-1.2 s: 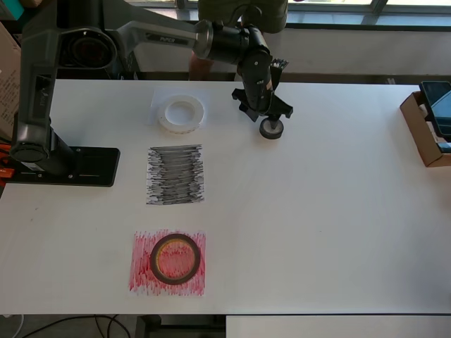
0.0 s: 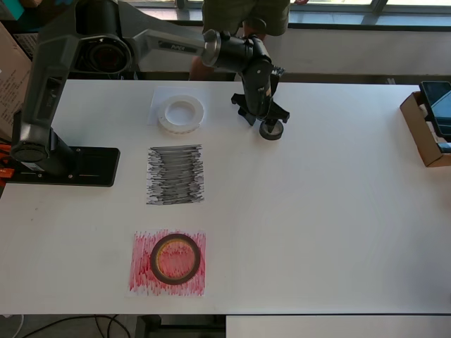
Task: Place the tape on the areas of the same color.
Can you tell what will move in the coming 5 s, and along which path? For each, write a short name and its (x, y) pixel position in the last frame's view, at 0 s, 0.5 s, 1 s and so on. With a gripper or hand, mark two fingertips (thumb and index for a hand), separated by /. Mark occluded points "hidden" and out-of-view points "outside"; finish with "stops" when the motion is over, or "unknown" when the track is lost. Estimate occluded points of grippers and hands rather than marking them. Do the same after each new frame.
small black tape roll: (271, 130) (269, 129) (259, 124) (234, 129) (199, 149) (173, 169) (166, 178) stops
human hand on the right: (296, 1)/(301, 4) (295, 2)/(300, 4) (295, 2)/(300, 4) (295, 2)/(300, 4) (293, 1)/(298, 3) (290, 0)/(294, 2) (289, 0)/(293, 2) (290, 0)/(294, 1) (291, 0)/(295, 1) (292, 0)/(296, 2) (284, 2)/(288, 5)
robot's right gripper: (256, 125)/(267, 128) (257, 128)/(260, 129) (257, 118)/(260, 119) (224, 122)/(228, 124) (189, 143)/(192, 144) (161, 167)/(163, 168) (160, 171)/(163, 172) (157, 169)/(166, 174) (173, 159)/(184, 166) (181, 121)/(192, 127) (161, 75)/(170, 75)

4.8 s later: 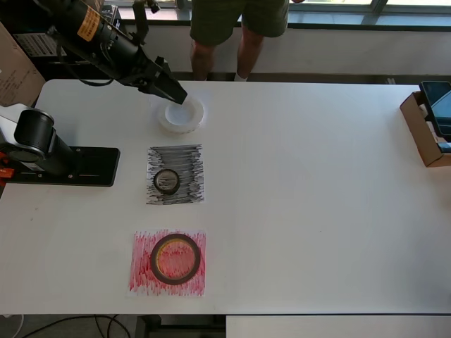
human hand on the left: outside outside (127, 2)/(122, 6) (118, 6)/(113, 11) (117, 1)/(112, 4) (118, 2)/(113, 5) (118, 3)/(113, 7) (117, 3)/(113, 8) (117, 5)/(112, 10) (118, 5)/(114, 10) (120, 6)/(115, 12)
human hand on the right: (292, 0)/(297, 2) (271, 5)/(276, 10) outside outside outside outside outside outside outside (208, 0)/(213, 2) (209, 0)/(214, 3)
robot's right gripper: (167, 90)/(178, 92) (154, 72)/(159, 71) (129, 79)/(131, 77) (118, 100)/(117, 99) (116, 107)/(114, 107) stops

